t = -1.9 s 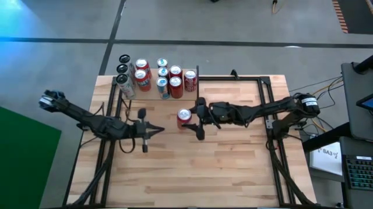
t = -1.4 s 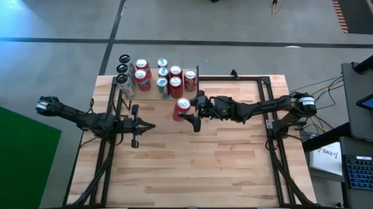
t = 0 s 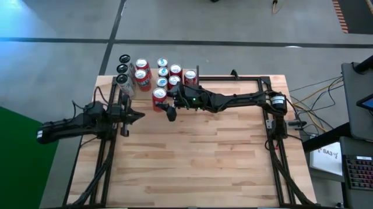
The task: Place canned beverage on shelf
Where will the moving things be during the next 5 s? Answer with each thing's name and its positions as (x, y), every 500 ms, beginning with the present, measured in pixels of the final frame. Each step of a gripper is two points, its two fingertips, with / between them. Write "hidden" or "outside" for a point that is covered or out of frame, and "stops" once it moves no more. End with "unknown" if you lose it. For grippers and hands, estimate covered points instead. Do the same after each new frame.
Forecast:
red soda can: (160, 99) (159, 101) (158, 107) (156, 115) (151, 117) (147, 118) (145, 118) (145, 118) (146, 118) (148, 116) (149, 113)
robot's left gripper: (145, 115)/(145, 115) (145, 118)/(145, 118) (147, 119)/(147, 119) (148, 115)/(147, 124) (150, 113)/(150, 126) stops
robot's right gripper: (156, 104)/(160, 94) (156, 103)/(160, 94) (155, 110)/(158, 100) (154, 118)/(156, 107) (150, 122)/(151, 111) (142, 122)/(144, 111) (143, 124)/(144, 111) (144, 126)/(145, 112) (144, 123)/(145, 113) (146, 121)/(147, 110) (148, 117)/(150, 106)

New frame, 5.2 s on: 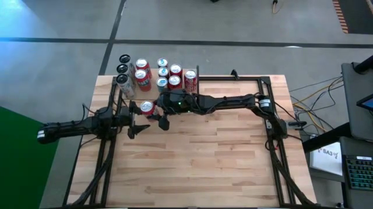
red soda can: (149, 111) (150, 104) (150, 102) (148, 102) (147, 98) (145, 107) (147, 111) (148, 112) (147, 111) (148, 111) (150, 113)
robot's left gripper: (151, 113)/(150, 126) (146, 114)/(145, 126) (138, 111)/(135, 123) (124, 115)/(122, 121) (126, 115)/(126, 115) (132, 112)/(132, 113) (140, 109)/(139, 119) (147, 109)/(146, 122) (151, 109)/(150, 121) stops
robot's right gripper: (148, 114)/(149, 103) (148, 108)/(150, 97) (148, 106)/(151, 95) (145, 106)/(148, 96) (144, 101)/(148, 92) (142, 110)/(144, 99) (146, 117)/(147, 105) (146, 117)/(147, 105) (145, 117)/(147, 106) (145, 117)/(146, 105) (146, 120)/(147, 105)

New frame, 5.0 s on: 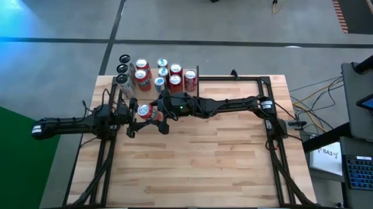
red soda can: (150, 113) (152, 116) (153, 117) (154, 116) (154, 116) (155, 117) (156, 115) (155, 108) (151, 104) (148, 101) (144, 98)
robot's left gripper: (152, 111)/(151, 122) (153, 115)/(153, 124) (154, 115)/(154, 124) (154, 115)/(154, 124) (154, 114)/(154, 124) (153, 113)/(153, 125) (154, 113)/(154, 125) (153, 116)/(154, 127) (154, 120)/(153, 131) (153, 131)/(151, 142) (153, 133)/(150, 143)
robot's right gripper: (146, 120)/(147, 105) (151, 122)/(152, 107) (153, 121)/(154, 106) (151, 119)/(152, 107) (151, 119)/(152, 108) (152, 118)/(153, 107) (155, 118)/(156, 107) (153, 110)/(154, 99) (149, 102)/(150, 90) (144, 98)/(145, 86) (142, 99)/(144, 87)

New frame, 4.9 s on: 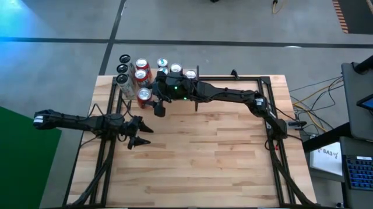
red soda can: (145, 98) (143, 95) (143, 94) (146, 98) (155, 107) (171, 125) (170, 133) (171, 135) stops
robot's left gripper: (153, 133)/(151, 143) (153, 134)/(150, 143) (153, 133)/(151, 143) (153, 132)/(151, 142) (153, 125)/(148, 137) (152, 121)/(148, 134) (154, 126)/(150, 139) (161, 124)/(158, 138) (168, 127)/(167, 140) (171, 127)/(170, 141) (171, 125)/(172, 138)
robot's right gripper: (143, 100)/(144, 88) (141, 97)/(142, 85) (141, 96)/(143, 85) (140, 100)/(142, 88) (152, 106)/(152, 94) (170, 132)/(166, 121) (166, 141)/(165, 130) (168, 137)/(170, 127) (168, 141)/(170, 128) (169, 139)/(171, 126) (175, 138)/(177, 123)

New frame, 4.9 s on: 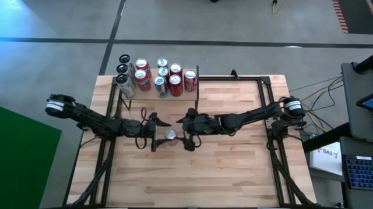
red soda can: (171, 137) (171, 137) (171, 137) (171, 137) (171, 137) (171, 136) (165, 131) (150, 113) (145, 101) (145, 98) (145, 96)
robot's left gripper: (171, 126)/(172, 139) (172, 126)/(172, 139) (171, 125)/(172, 140) (173, 129)/(174, 143) (175, 128)/(176, 141) (175, 129)/(176, 139) (168, 123)/(168, 134) (150, 104)/(154, 114) (144, 91)/(151, 100) (142, 86)/(150, 94) (142, 86)/(151, 94)
robot's right gripper: (174, 137)/(176, 123) (177, 139)/(178, 125) (177, 139)/(178, 125) (177, 139)/(178, 125) (177, 139)/(178, 125) (178, 138)/(179, 123) (178, 138)/(180, 124) (177, 132)/(179, 118) (176, 130)/(179, 116) stops

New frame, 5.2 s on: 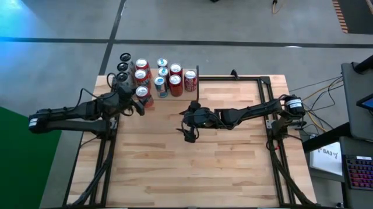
robot's left gripper: (142, 87)/(150, 94) (140, 88)/(148, 93) (138, 92)/(147, 97) (136, 91)/(146, 94) (135, 89)/(146, 92) (135, 86)/(146, 89) (135, 86)/(147, 88) (134, 84)/(147, 86) stops

